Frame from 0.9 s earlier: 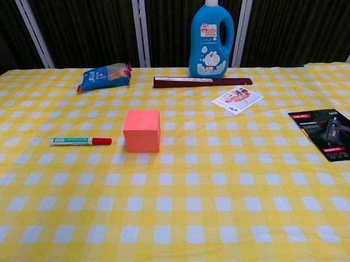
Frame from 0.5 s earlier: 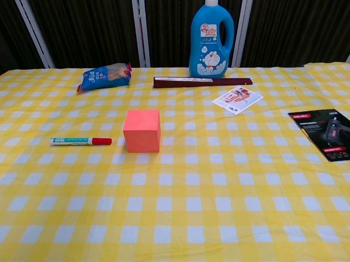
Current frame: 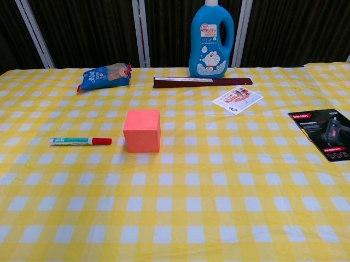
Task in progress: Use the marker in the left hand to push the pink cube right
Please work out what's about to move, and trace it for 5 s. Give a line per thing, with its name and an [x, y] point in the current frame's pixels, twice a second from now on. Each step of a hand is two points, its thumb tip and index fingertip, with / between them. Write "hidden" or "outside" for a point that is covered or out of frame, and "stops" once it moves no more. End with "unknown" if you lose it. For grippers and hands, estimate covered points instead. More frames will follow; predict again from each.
marker with red cap: [81, 141] [81, 141] [81, 141] [81, 141] [79, 141] [82, 136] [105, 130] [148, 138] [151, 136] [168, 138] [196, 142]
pink cube: [142, 131] [142, 131] [142, 131] [142, 131] [142, 131] [142, 131] [152, 131] [194, 136] [203, 138] [217, 139] [246, 142]
five-fingered robot hand: outside [33, 127]/[37, 110] [57, 137]/[59, 126] [68, 144]/[71, 134] [70, 145]/[72, 138] [73, 139]/[74, 133] [95, 133]/[96, 127] [136, 142]/[138, 135] [139, 139]/[141, 132] [155, 141]/[157, 134] [182, 145]/[183, 138]

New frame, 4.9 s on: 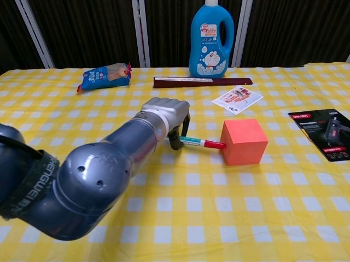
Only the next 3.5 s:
marker with red cap: [195, 142] [199, 142] [203, 142] [210, 141] [208, 136] [146, 121] [80, 125] [68, 140]
pink cube: [243, 142] [256, 144] [256, 144] [267, 144] [276, 144] stops
five-fingered robot hand: [181, 145]/[183, 138] [184, 146]/[186, 138] [188, 145]/[190, 138] [196, 145]/[198, 137] [194, 141]/[196, 132] [132, 124]/[134, 117] [66, 123]/[69, 114] [53, 131]/[57, 118]

